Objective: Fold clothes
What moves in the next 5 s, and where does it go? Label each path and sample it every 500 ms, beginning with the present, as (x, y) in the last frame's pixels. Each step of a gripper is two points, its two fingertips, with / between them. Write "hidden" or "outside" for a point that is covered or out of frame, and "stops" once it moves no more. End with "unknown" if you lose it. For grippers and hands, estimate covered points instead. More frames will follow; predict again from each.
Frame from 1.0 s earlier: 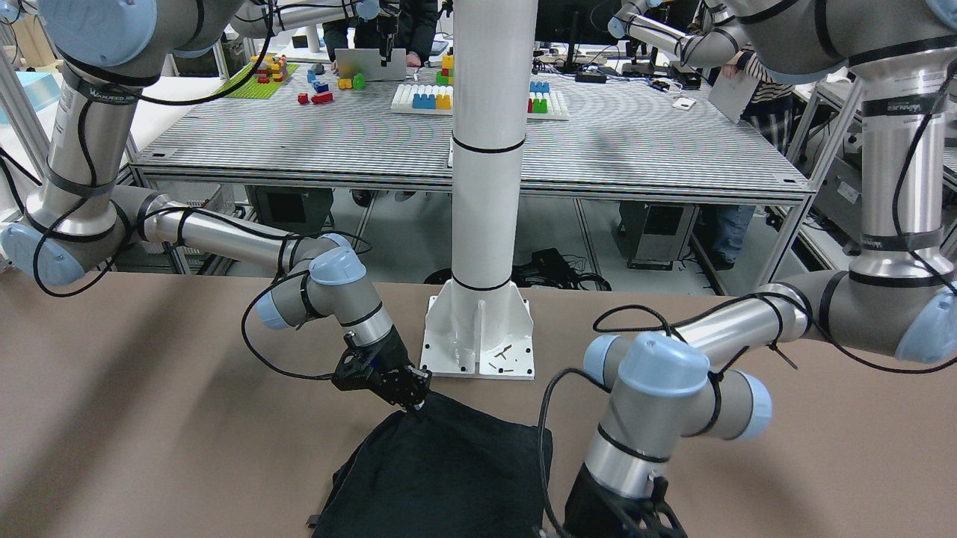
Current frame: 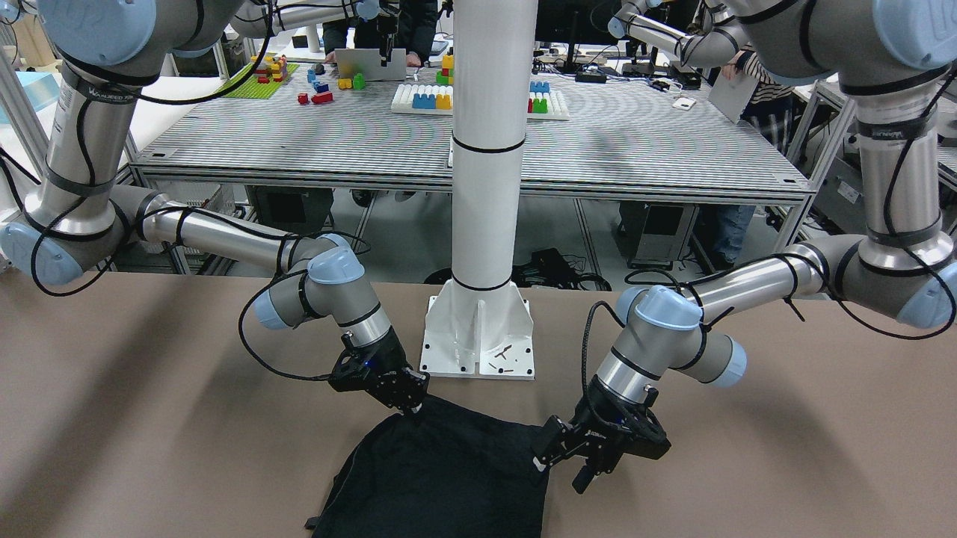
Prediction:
black garment: (437, 481) (434, 482) (431, 482) (429, 483) (428, 482) (425, 480) (418, 470) (409, 457) (401, 465) (395, 484) (389, 503)
left gripper: (408, 414)/(416, 412) (403, 417)/(410, 415) (397, 420)/(404, 417) (393, 421)/(401, 418) (391, 421)/(398, 418) (386, 419)/(392, 417) (383, 397)/(389, 395) (382, 370)/(388, 367) (370, 394)/(376, 391) (351, 447)/(358, 444) (333, 500)/(340, 497)
right gripper: (538, 468)/(577, 490) (529, 451)/(566, 470) (520, 433)/(555, 449) (512, 422)/(543, 435) (510, 420)/(529, 429) (512, 416)/(520, 421) (503, 403)/(507, 406) (489, 387)/(494, 390) (482, 409)/(487, 412) (479, 453)/(483, 457) (476, 497)/(480, 501)

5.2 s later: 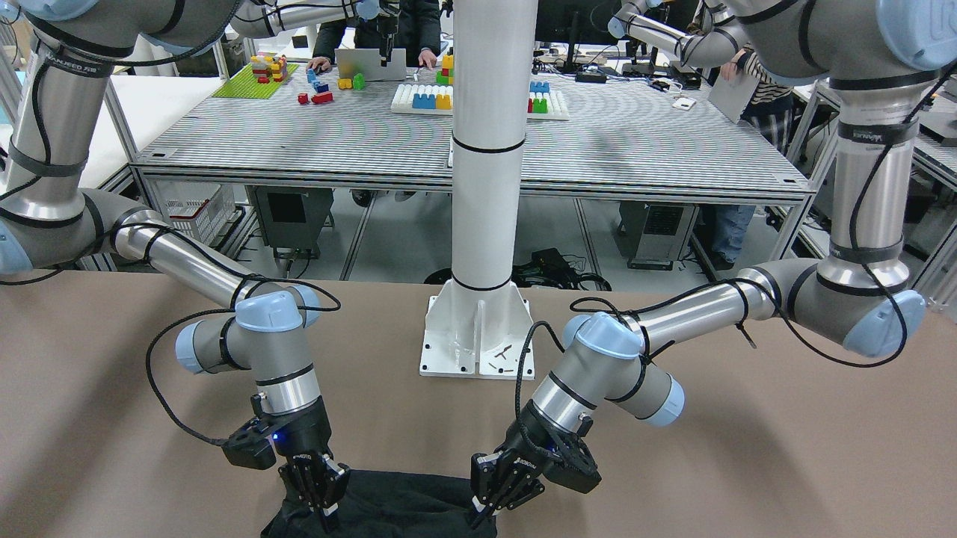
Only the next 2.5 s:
black garment: (386, 511) (377, 522) stops
left gripper: (325, 525)/(332, 522) (300, 537)/(309, 537) (292, 537)/(301, 537) outside outside outside
right gripper: (474, 517)/(478, 522) (476, 534)/(482, 537) (480, 537)/(486, 537) outside outside outside

